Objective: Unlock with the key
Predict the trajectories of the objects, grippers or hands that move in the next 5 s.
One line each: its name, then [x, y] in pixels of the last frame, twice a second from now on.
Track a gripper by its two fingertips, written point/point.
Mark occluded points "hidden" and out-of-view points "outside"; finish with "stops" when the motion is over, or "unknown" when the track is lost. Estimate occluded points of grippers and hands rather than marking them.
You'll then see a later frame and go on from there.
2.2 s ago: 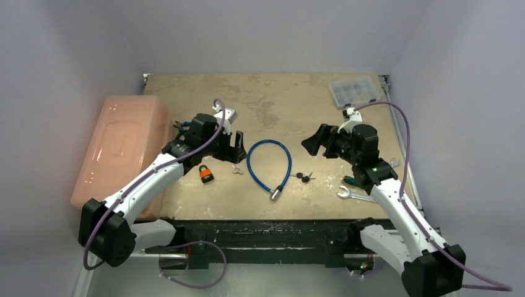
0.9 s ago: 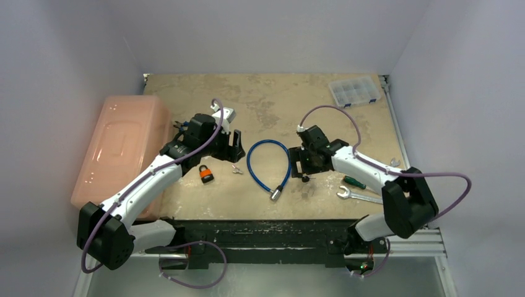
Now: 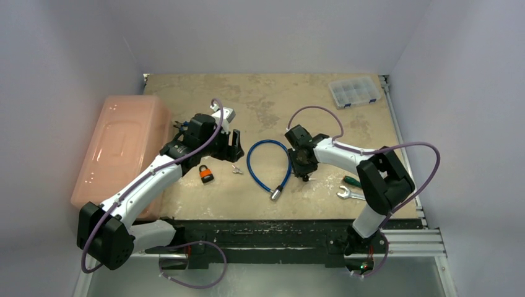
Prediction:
bunch of black-headed keys: [304, 177] [302, 178] [300, 176] [295, 173] [294, 172] [294, 170] [293, 170] [292, 170] [292, 170] [288, 173] [277, 176]
robot's left gripper: [228, 148]/[243, 153] [228, 149]/[242, 153] [228, 149]/[242, 153] [241, 153]/[253, 157] [260, 163]/[271, 169] [272, 167]/[280, 173] [279, 172]/[286, 177] [286, 177]/[287, 178] [288, 177]/[288, 177] [279, 175]/[280, 176] [266, 178]/[266, 179]
robot's right gripper: [298, 175]/[306, 173] [301, 172]/[301, 172] [300, 169]/[300, 168] [295, 166]/[296, 166] [296, 164]/[296, 164] [295, 161]/[296, 161] [294, 161]/[294, 161] [293, 162]/[293, 162] [290, 161]/[294, 160] [284, 156]/[300, 151] [277, 170]/[286, 154]

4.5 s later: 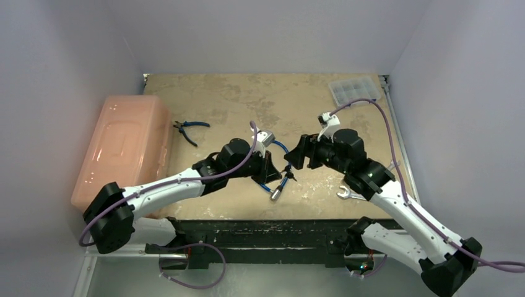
bunch of black-headed keys: [289, 173] [278, 176] [270, 178] [268, 178] [267, 178] [267, 178] [268, 178] [268, 179] [273, 170] [277, 167] [280, 167]
robot's left gripper: [281, 175]/[281, 176] [267, 178]/[267, 179] [260, 180]/[261, 180] [259, 179]/[260, 180] [259, 179]/[259, 180] [258, 180]/[259, 180] [258, 181]/[258, 181] [255, 177]/[259, 184] [232, 155]/[254, 171] [203, 156]/[229, 158] [191, 169]/[213, 161]
robot's right gripper: [285, 155]/[301, 151] [278, 168]/[287, 153] [274, 178]/[278, 162] [271, 183]/[272, 170] [265, 185]/[265, 174] [264, 184]/[265, 171] [264, 180]/[265, 175] [265, 179]/[265, 179] [271, 167]/[272, 167] [276, 163]/[276, 163] [280, 164]/[280, 164]

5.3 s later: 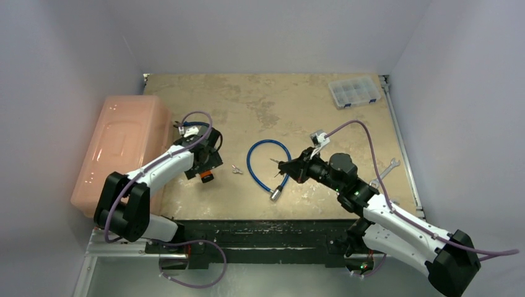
orange and black padlock: [206, 174] [206, 174] [206, 174] [207, 174] [211, 170] [217, 162] [225, 152] [230, 148] stops
bunch of black-headed keys: [281, 167] [282, 171] [282, 171] [283, 169] [282, 164] [280, 159] [278, 158] [265, 168] [250, 166] [246, 164] [243, 162]
robot's left gripper: [194, 175]/[214, 166] [197, 178]/[212, 170] [201, 175]/[210, 171] [201, 175]/[211, 171] [209, 171]/[218, 166] [214, 161]/[223, 155] [224, 151]/[231, 145] [229, 147]/[234, 140] stops
robot's right gripper: [280, 165]/[281, 165] [282, 168]/[282, 167] [282, 168]/[282, 168] [283, 167]/[283, 167] [280, 162]/[281, 162] [280, 156]/[281, 156] [279, 155]/[280, 155] [264, 168]/[265, 168] [250, 163]/[251, 163] [245, 161]/[246, 161] [243, 159]/[243, 159]

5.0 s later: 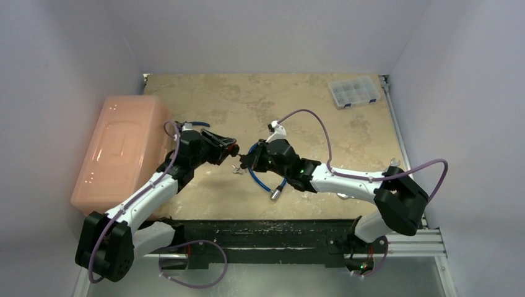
orange and black padlock: [231, 148] [228, 148] [226, 149] [226, 150] [224, 150] [224, 149] [226, 146] [234, 144] [238, 144] [241, 143] [243, 141]
bunch of black-headed keys: [243, 162] [240, 162] [238, 162] [236, 162] [234, 162] [233, 160] [234, 157] [241, 156] [245, 156] [248, 155] [251, 153]
robot's left gripper: [231, 149]/[234, 141] [228, 149]/[230, 140] [226, 152]/[229, 142] [226, 152]/[228, 143] [225, 152]/[227, 143] [224, 152]/[227, 143] [226, 147]/[229, 139] [233, 145]/[238, 137] [237, 145]/[242, 138] [239, 144]/[244, 137] [243, 145]/[248, 138]
robot's right gripper: [243, 159]/[243, 159] [239, 159]/[239, 159] [237, 160]/[237, 160] [235, 159]/[236, 159] [233, 158]/[234, 158] [231, 158]/[232, 158] [232, 153]/[233, 153] [239, 153]/[240, 153] [243, 155]/[243, 154] [245, 154]/[245, 153] [250, 153]/[251, 152]

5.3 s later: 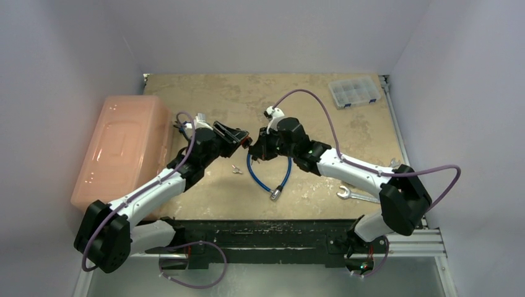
orange and black padlock: [244, 139] [242, 131] [241, 127] [245, 131] [251, 140] [253, 148] [254, 149] [255, 149] [255, 149] [254, 145] [254, 143]
bunch of black-headed keys: [253, 153] [251, 147] [249, 145] [252, 147] [259, 155] [260, 161] [259, 165] [262, 165] stops
robot's left gripper: [244, 142]/[248, 135] [243, 135]/[247, 129] [242, 128]/[246, 123] [246, 131]/[250, 127] [254, 142]/[257, 137] [254, 148]/[257, 141] [253, 149]/[256, 142] [253, 149]/[256, 142] [252, 149]/[256, 142] [249, 150]/[257, 138] [244, 150]/[251, 142]
robot's right gripper: [250, 150]/[251, 149] [247, 145]/[248, 145] [244, 141]/[245, 141] [241, 146]/[246, 143] [250, 149]/[265, 139] [250, 143]/[267, 134] [256, 151]/[271, 143] [251, 155]/[265, 148] [249, 150]/[257, 147] [250, 149]/[255, 147] [254, 146]/[259, 143]

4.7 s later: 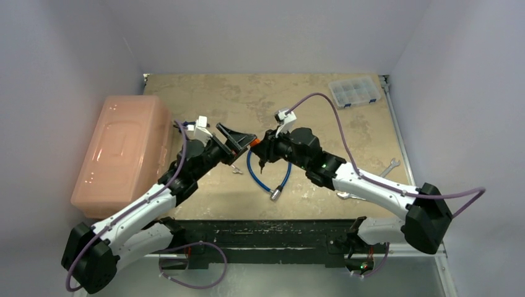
orange and black padlock: [254, 143] [254, 143] [251, 148] [251, 148] [253, 146] [260, 136] [257, 124] [235, 123] [228, 127] [233, 128] [234, 128]
bunch of black-headed keys: [262, 161] [266, 162] [263, 167] [262, 167] [265, 166] [268, 154] [264, 139] [244, 135] [237, 138] [239, 140] [240, 141]
robot's left gripper: [246, 147]/[255, 136] [245, 147]/[251, 142] [247, 143]/[248, 140] [246, 145]/[249, 141] [238, 150]/[250, 138] [197, 140]/[219, 136] [176, 152]/[203, 152] stops
robot's right gripper: [252, 147]/[257, 145] [253, 148]/[258, 145] [249, 153]/[253, 150] [250, 152]/[254, 149] [251, 150]/[255, 147] [266, 137]/[271, 135] [257, 128]/[262, 127] [232, 127]/[236, 127] [227, 127]/[230, 128] [230, 123]/[239, 126] [263, 107]/[278, 111]

